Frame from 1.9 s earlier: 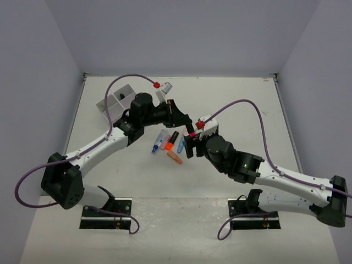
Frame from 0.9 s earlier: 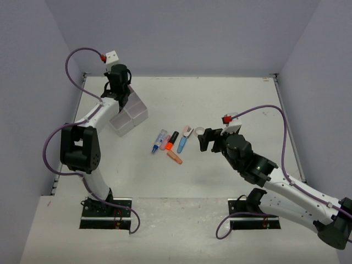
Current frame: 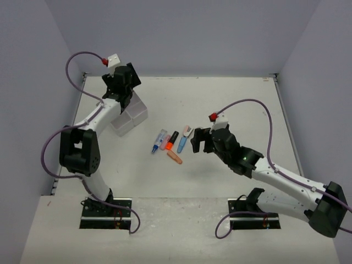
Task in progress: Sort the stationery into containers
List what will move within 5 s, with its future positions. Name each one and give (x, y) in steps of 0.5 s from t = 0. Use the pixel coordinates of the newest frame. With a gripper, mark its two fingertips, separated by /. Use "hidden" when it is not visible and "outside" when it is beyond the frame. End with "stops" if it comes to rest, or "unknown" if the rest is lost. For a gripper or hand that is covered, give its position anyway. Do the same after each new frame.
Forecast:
black highlighter with orange cap: (172, 140) (172, 140) (172, 140) (172, 140) (174, 141) (175, 141) (175, 140) (170, 134) (142, 90) hidden hidden
robot's left gripper: (117, 84)/(133, 77) (116, 102)/(135, 94) (115, 127)/(135, 123) (112, 133)/(132, 129) (112, 134)/(132, 130) (127, 132)/(145, 130) (161, 129)/(170, 127) (174, 129)/(175, 129) (128, 80)/(129, 79) (112, 84)/(114, 83) (110, 90)/(115, 87)
robot's right gripper: (192, 140)/(211, 136) (183, 143)/(197, 144) (173, 142)/(184, 143) (169, 141)/(178, 142) (171, 143)/(177, 144) (175, 142)/(180, 143) (175, 142)/(179, 140) (171, 141)/(176, 137) (189, 133)/(209, 129) (190, 135)/(209, 131) (188, 136)/(207, 131)

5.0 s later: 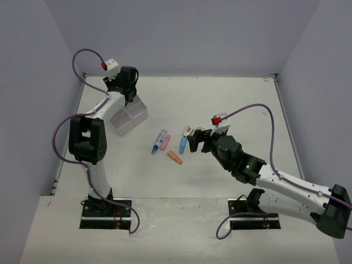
light blue mini highlighter: (183, 145) (183, 145) hidden hidden (174, 141) (175, 139) hidden hidden hidden hidden hidden
robot's left gripper: (110, 91)/(115, 87) (113, 86)/(129, 75) (117, 108)/(136, 101) (127, 131)/(145, 127) (165, 130)/(175, 130) (178, 133)/(179, 133) (122, 86)/(124, 85) (118, 89)/(119, 88) (125, 91)/(127, 90) (122, 98)/(136, 91) (123, 96)/(142, 89)
robot's right gripper: (188, 136)/(207, 131) (183, 140)/(197, 139) (178, 149)/(190, 150) (182, 148)/(185, 149) (176, 147)/(179, 145) (173, 146)/(181, 140) (181, 145)/(199, 136) (182, 145)/(200, 137) (180, 147)/(198, 139) (171, 154)/(184, 146) (173, 163)/(179, 158)

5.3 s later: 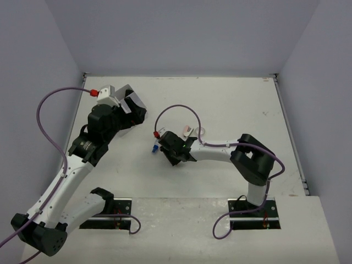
pale orange mini highlighter: hidden (174, 152) (175, 144) hidden hidden hidden hidden hidden hidden hidden hidden
robot's left gripper: (127, 114)/(145, 109) (158, 137)/(169, 135) (176, 136)/(178, 136) (154, 90)/(155, 90) (129, 88)/(131, 88) (125, 98)/(131, 95) (122, 94)/(139, 86) (113, 117)/(132, 111) (116, 130)/(135, 125) (116, 132)/(135, 128) (117, 132)/(136, 128)
robot's right gripper: (172, 161)/(175, 158) (176, 157)/(179, 154) (175, 146)/(178, 143) (179, 142)/(197, 135) (184, 140)/(202, 135) (182, 144)/(199, 137) (166, 136)/(179, 136) (167, 145)/(175, 145) (165, 144)/(172, 145) (163, 143)/(170, 144) (170, 144)/(177, 145)

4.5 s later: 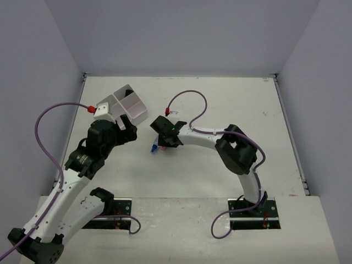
pale pink mini highlighter: (165, 142) (171, 144) hidden (170, 143) (162, 119) hidden hidden hidden hidden hidden hidden
clear glue bottle with blue cap: (158, 140) (159, 141) (162, 141) (165, 144) (169, 145) stops
robot's left gripper: (117, 132)/(135, 128) (118, 132)/(137, 128) (127, 133)/(145, 130) (167, 138)/(176, 137) (172, 132)/(173, 132) (129, 87)/(131, 86) (127, 93)/(129, 92) (122, 98)/(134, 93) (132, 103)/(151, 97) (131, 134)/(150, 131) (134, 137)/(152, 134)
robot's right gripper: (163, 143)/(170, 144) (171, 144)/(177, 145) (177, 146)/(180, 147) (169, 146)/(172, 144) (165, 145)/(178, 137) (176, 145)/(194, 138) (180, 142)/(198, 137) (182, 143)/(199, 138) (197, 135)/(207, 136) (200, 131)/(208, 133) (205, 134)/(206, 134)

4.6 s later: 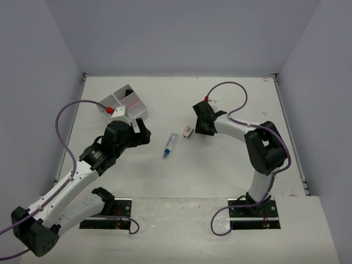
robot's left gripper: (131, 135)/(149, 132) (136, 137)/(154, 135) (174, 134)/(185, 136) (182, 132)/(184, 132) (160, 108)/(162, 108) (119, 102)/(121, 103) (116, 99)/(118, 101) (115, 109)/(117, 110) (111, 106)/(122, 113) (108, 90)/(130, 88) (118, 126)/(137, 125)
robot's right gripper: (200, 131)/(207, 133) (205, 134)/(206, 135) (190, 135)/(191, 135) (188, 135)/(189, 135) (194, 128)/(212, 132) (203, 130)/(221, 134) (204, 128)/(221, 132) (203, 129)/(221, 132) (202, 130)/(219, 132) (188, 136)/(204, 138) (179, 133)/(194, 134)

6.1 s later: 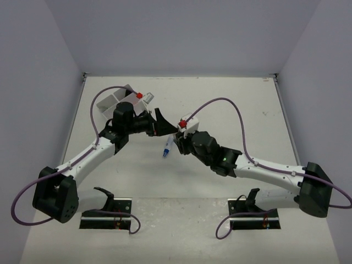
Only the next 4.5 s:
small pink and white stapler: (178, 131) (172, 113) (168, 99) hidden hidden hidden (139, 112) stops
robot's left gripper: (169, 130)/(177, 130) (179, 131)/(181, 131) (159, 92)/(162, 94) (144, 105)/(147, 108) (139, 103)/(142, 105) (135, 101)/(144, 107) (114, 82)/(134, 81) (115, 129)/(133, 128) (114, 133)/(132, 133) (116, 132)/(134, 134)
robot's right gripper: (175, 139)/(180, 135) (173, 138)/(179, 134) (191, 137)/(210, 131) (192, 137)/(211, 131) (190, 138)/(209, 132) (189, 139)/(207, 133) (169, 139)/(186, 140) (166, 145)/(182, 139) (178, 150)/(175, 133) (177, 143)/(169, 128)

